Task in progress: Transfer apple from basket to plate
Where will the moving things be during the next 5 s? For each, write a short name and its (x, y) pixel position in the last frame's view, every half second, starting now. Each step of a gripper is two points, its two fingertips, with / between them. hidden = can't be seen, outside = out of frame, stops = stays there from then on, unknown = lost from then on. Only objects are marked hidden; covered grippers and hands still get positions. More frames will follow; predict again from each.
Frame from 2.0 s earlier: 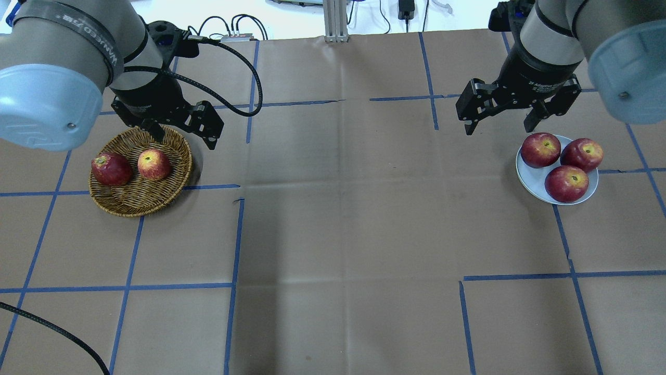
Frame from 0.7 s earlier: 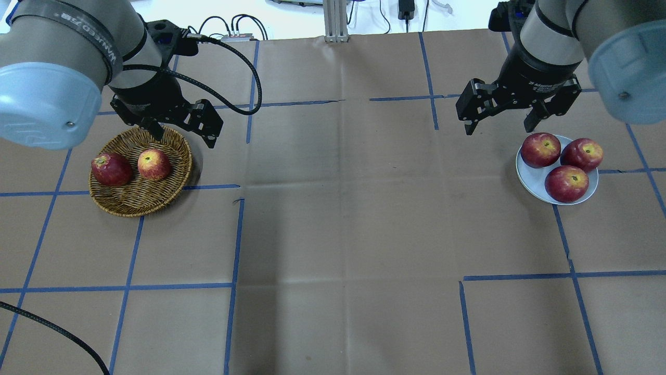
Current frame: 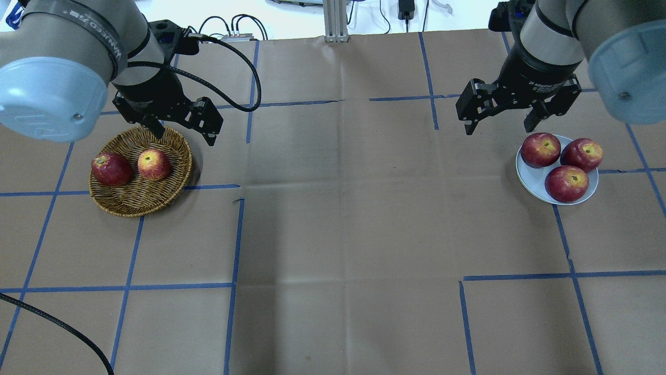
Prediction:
red-yellow apple: (154, 165) (154, 165) (154, 165) (154, 165) (154, 165) (154, 164) (160, 156) (215, 143) (302, 152) (331, 164) (334, 169)
robot's left gripper: (164, 135)/(211, 140) (156, 139)/(202, 143) (131, 134)/(169, 142) (121, 153)/(153, 161) (128, 165)/(159, 171) (136, 166)/(163, 170) (147, 159)/(164, 161) (212, 135)/(232, 137) (293, 152)/(312, 154) (322, 165)/(341, 166) (324, 172)/(344, 173)

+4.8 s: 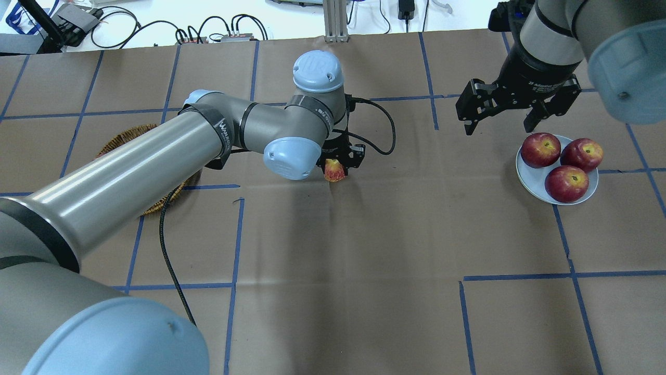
red-yellow apple: (334, 168) (335, 170) (335, 170) (335, 170) (335, 170) (335, 170) (335, 170) (337, 166) (343, 156) (350, 147) (409, 129)
robot's left gripper: (325, 170)/(343, 171) (318, 168)/(350, 170) (286, 144)/(326, 145) (198, 133)/(249, 137) (169, 141)/(223, 145) stops
robot's right gripper: (470, 130)/(524, 128) (470, 130)/(524, 128) (470, 128)/(525, 125) (464, 121)/(519, 119) (389, 120)/(438, 119) (335, 137)/(377, 137) (326, 152)/(363, 152) (321, 163)/(357, 161) (321, 169)/(354, 167) (329, 159)/(349, 158) (389, 121)/(412, 120)

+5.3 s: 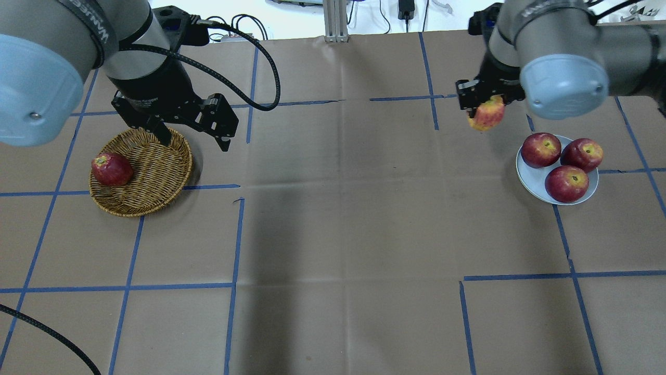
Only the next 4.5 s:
red-yellow apple: (486, 113) (554, 126) (578, 141) (579, 145) stops
robot's right gripper: (469, 112)/(493, 109) (560, 127)/(583, 122) (566, 142)/(587, 135) (573, 150)/(593, 144) (568, 149)/(588, 143) (565, 147)/(599, 137) (563, 118)/(604, 105) (525, 120)/(573, 112) (484, 133)/(537, 129) (474, 134)/(528, 131)

